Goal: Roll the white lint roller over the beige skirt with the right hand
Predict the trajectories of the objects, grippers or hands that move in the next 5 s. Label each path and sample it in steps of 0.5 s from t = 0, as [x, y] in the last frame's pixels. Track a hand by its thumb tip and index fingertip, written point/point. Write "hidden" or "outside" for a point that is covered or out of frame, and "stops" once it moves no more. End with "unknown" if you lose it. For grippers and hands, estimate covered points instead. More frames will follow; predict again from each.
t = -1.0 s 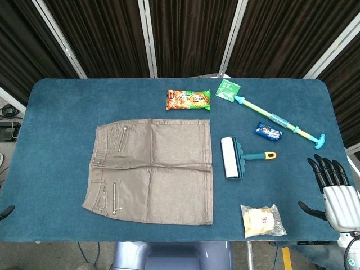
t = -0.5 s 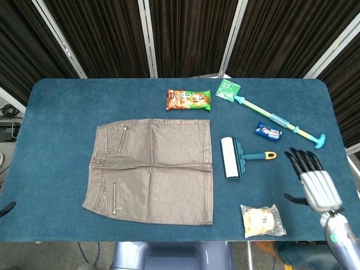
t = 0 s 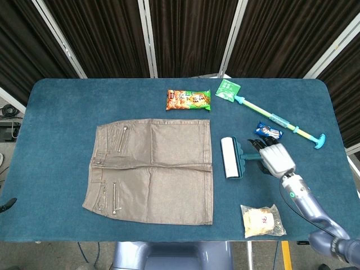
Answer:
white lint roller with teal handle: [241, 157] [241, 157] [242, 157] [239, 154] [210, 161] [178, 174] [170, 183] [201, 164] [196, 169] [173, 192] [182, 183]
right robot hand: [259, 163]/[248, 140] [254, 161]/[242, 145] [253, 160]/[244, 147] [253, 158]/[245, 148] [222, 162]/[214, 152] [187, 172]/[180, 164] [176, 178]/[170, 173] [206, 161]/[200, 155] [202, 165]/[196, 159] [179, 185]/[172, 178] [188, 177]/[181, 170]
left robot hand: [16, 199]/[0, 164] [16, 197]/[0, 161] [17, 196]/[1, 158] [19, 197]/[3, 155] [18, 197]/[2, 155] [15, 197]/[0, 157] [15, 196]/[0, 157] [17, 197]/[2, 156] [21, 197]/[5, 154] [17, 197]/[1, 156] [16, 196]/[1, 156]

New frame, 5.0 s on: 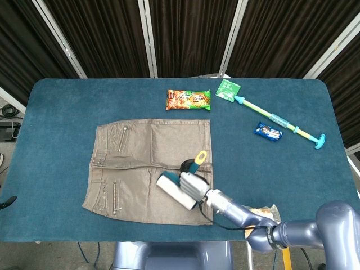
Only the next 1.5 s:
white lint roller with teal handle: [182, 183] [218, 159] [246, 151] [242, 154]
right robot hand: [188, 177]/[181, 170] [224, 154]/[220, 147] [252, 148]/[250, 139] [250, 154]/[244, 141]

